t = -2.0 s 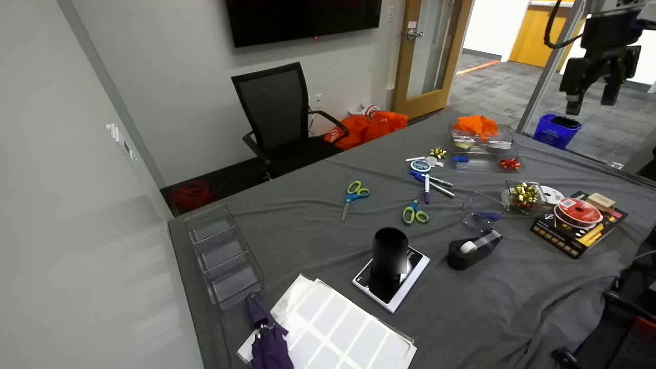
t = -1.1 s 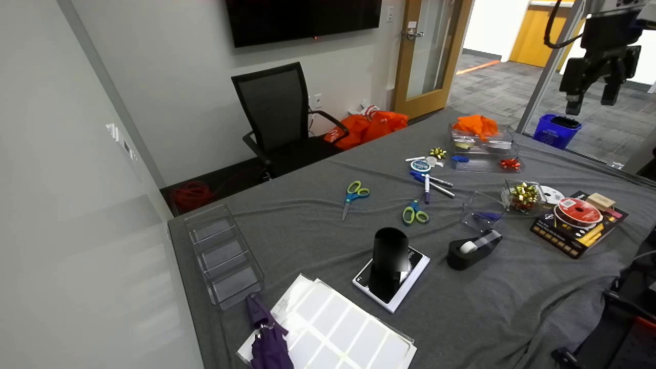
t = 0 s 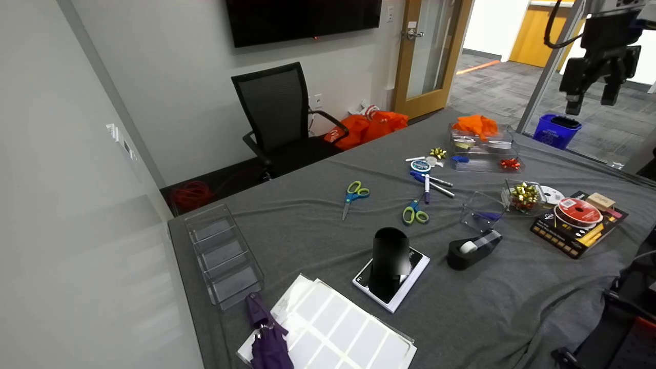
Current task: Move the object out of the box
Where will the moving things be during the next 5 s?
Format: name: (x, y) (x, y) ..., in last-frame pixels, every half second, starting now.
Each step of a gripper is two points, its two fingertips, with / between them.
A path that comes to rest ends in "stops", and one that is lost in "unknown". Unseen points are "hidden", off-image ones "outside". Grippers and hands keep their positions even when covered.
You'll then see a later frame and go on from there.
gripper: (605, 103)/(574, 112) (605, 103)/(574, 112) (605, 103)/(574, 112) (612, 103)/(592, 111) (625, 116)/(617, 124) (616, 126)/(609, 137) (615, 125)/(607, 136) (617, 146)/(610, 157) (606, 174)/(596, 182) (616, 185)/(604, 194) (613, 189)/(601, 199)

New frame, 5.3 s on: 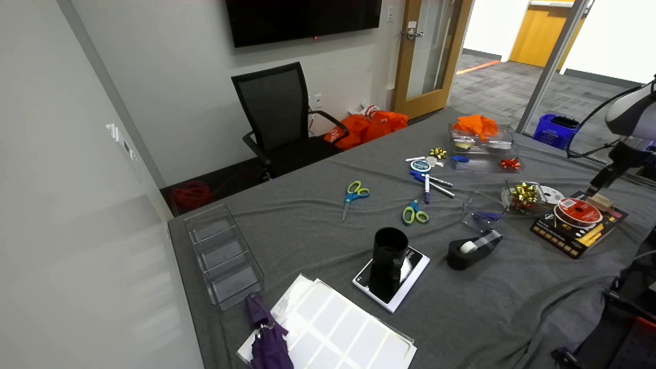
small wooden block: (601, 202) (603, 201) (605, 201) (604, 202) (605, 206) (606, 209) (607, 208) (608, 206) (610, 203) (612, 185) (582, 180)
gripper: (605, 186)/(592, 195) (604, 192)/(591, 201) (609, 186)/(595, 195) (597, 192)/(585, 198) (597, 201)/(586, 207) (604, 201)/(595, 210) (611, 197)/(603, 209) (612, 199)/(606, 210) (611, 201)/(607, 209) (618, 185)/(614, 191) (579, 171)/(571, 174)

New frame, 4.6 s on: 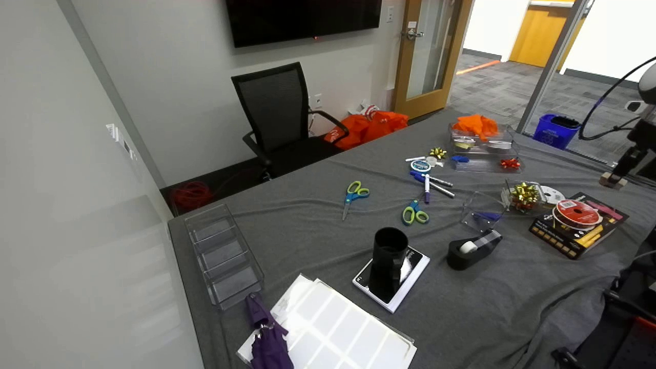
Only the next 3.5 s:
small wooden block: (613, 181) (575, 179) (539, 177) (523, 178) (505, 183) (489, 202) (484, 209) (483, 210)
gripper: (615, 180)/(611, 185) (570, 173)/(560, 174) (546, 179)/(534, 179) (540, 180)/(526, 178) (509, 183)/(493, 179) (495, 211)/(477, 207) (496, 213)/(472, 207) (506, 210)/(474, 203)

